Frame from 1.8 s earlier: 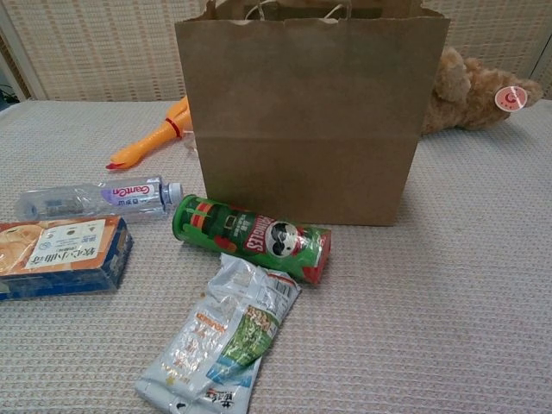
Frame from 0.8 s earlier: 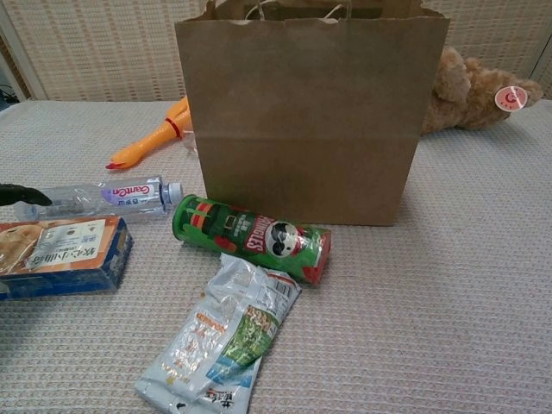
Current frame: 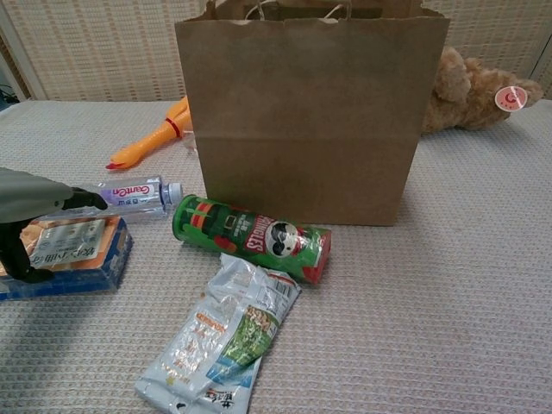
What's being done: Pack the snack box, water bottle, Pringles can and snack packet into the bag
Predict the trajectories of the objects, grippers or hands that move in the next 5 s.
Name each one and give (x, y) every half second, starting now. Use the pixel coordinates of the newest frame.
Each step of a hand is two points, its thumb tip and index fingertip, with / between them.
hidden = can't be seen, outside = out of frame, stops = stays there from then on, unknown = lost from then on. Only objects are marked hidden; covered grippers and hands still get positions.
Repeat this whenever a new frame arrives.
blue and orange snack box: (50, 257) (48, 252) (41, 248) (39, 244) (37, 241) (33, 239) (11, 180) (2, 32) hidden hidden hidden
clear plastic water bottle: (97, 201) (93, 200) (84, 197) (86, 193) stops
grey and black robot hand: (53, 276)/(106, 207) (46, 270)/(93, 209) (17, 267)/(70, 209) (9, 262)/(64, 207) (4, 257)/(55, 205) (0, 254)/(45, 203) (0, 195)/(11, 145) outside outside outside outside

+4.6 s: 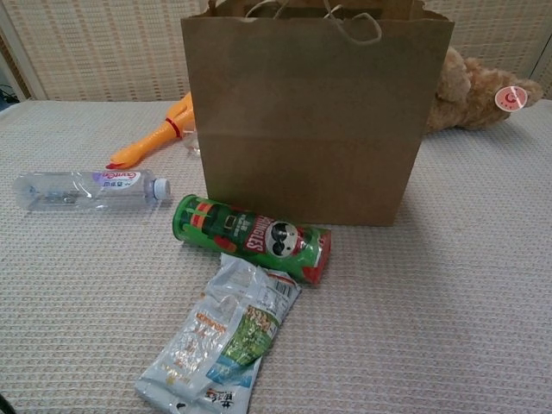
clear plastic water bottle: (90, 191) (90, 191) (90, 191) (90, 191) (90, 191) (90, 191) (90, 191) (90, 191) (90, 191) (78, 182) (38, 92)
grey and black robot hand: outside (319, 20)/(358, 0) outside outside outside outside (16, 188)/(72, 129) (42, 196)/(93, 147) (68, 205)/(111, 161) (68, 196)/(93, 169) (26, 110)/(43, 86)

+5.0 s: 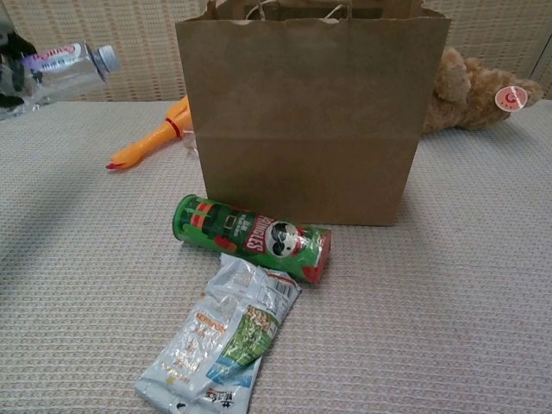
clear plastic water bottle: (34, 84) hidden hidden (321, 10) hidden hidden hidden hidden hidden hidden hidden
grey and black robot hand: (22, 102)/(39, 78) outside outside (354, 1)/(367, 0) (342, 1)/(379, 0) outside outside outside (0, 250)/(9, 165) (68, 281)/(132, 197) (143, 270)/(221, 207)

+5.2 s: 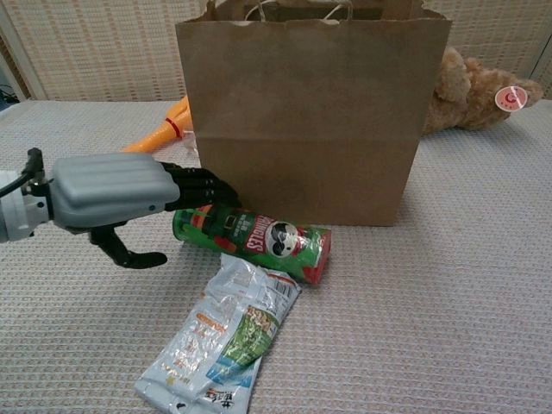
green Pringles can: (252, 238) (252, 238) (250, 237) (240, 234) (165, 167) (47, 24) (80, 1) (257, 0) (290, 12) hidden hidden
brown paper bag: (308, 112) (308, 112) (308, 112) (308, 112) (310, 110) (297, 112) (298, 113) (299, 115) (304, 119) (289, 103) (273, 97)
grey and black robot hand: (166, 259)/(241, 206) (205, 261)/(277, 214) (221, 259)/(288, 216) (228, 251)/(281, 216) (154, 185)/(210, 147) (46, 45)/(91, 0) outside (243, 3)/(289, 0) (270, 38)/(315, 0) (282, 23)/(323, 0) outside

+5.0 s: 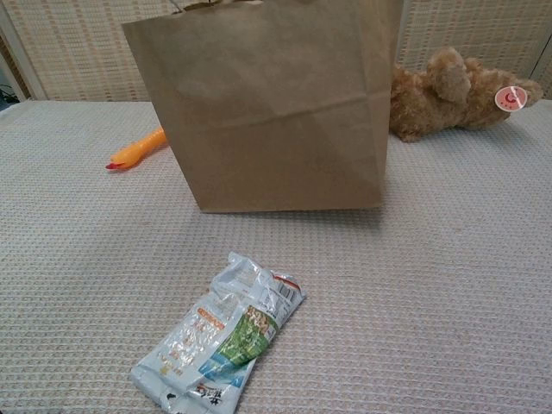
white and green snack packet: (220, 336) (202, 354) stops
brown paper bag: (273, 97) (254, 134) stops
grey and black robot hand: outside outside outside outside outside outside (10, 384)/(38, 348) (58, 405)/(129, 395) (110, 412)/(199, 412) (149, 407)/(249, 400) (165, 407)/(269, 402)

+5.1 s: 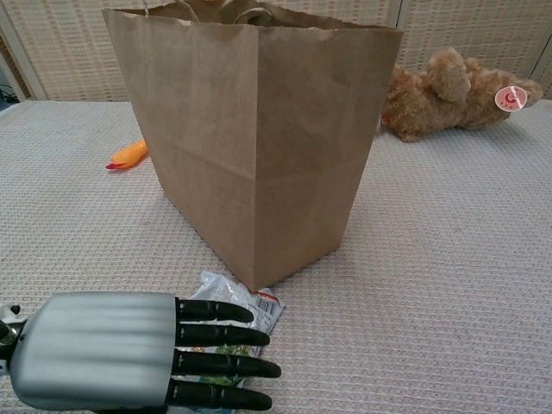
white and green snack packet: (201, 357) (202, 359) (203, 359) (203, 359) (203, 359) (203, 359) (203, 359) (195, 364) (175, 359) (146, 336) (119, 309)
grey and black robot hand: (167, 408)/(272, 403) (175, 383)/(280, 391) (187, 346)/(283, 353) (172, 322)/(263, 326) (150, 322)/(239, 326) (149, 346)/(237, 351) (152, 370)/(239, 378) (150, 392)/(233, 403) (143, 389)/(215, 402) (124, 353)/(186, 364) (102, 312)/(157, 323)

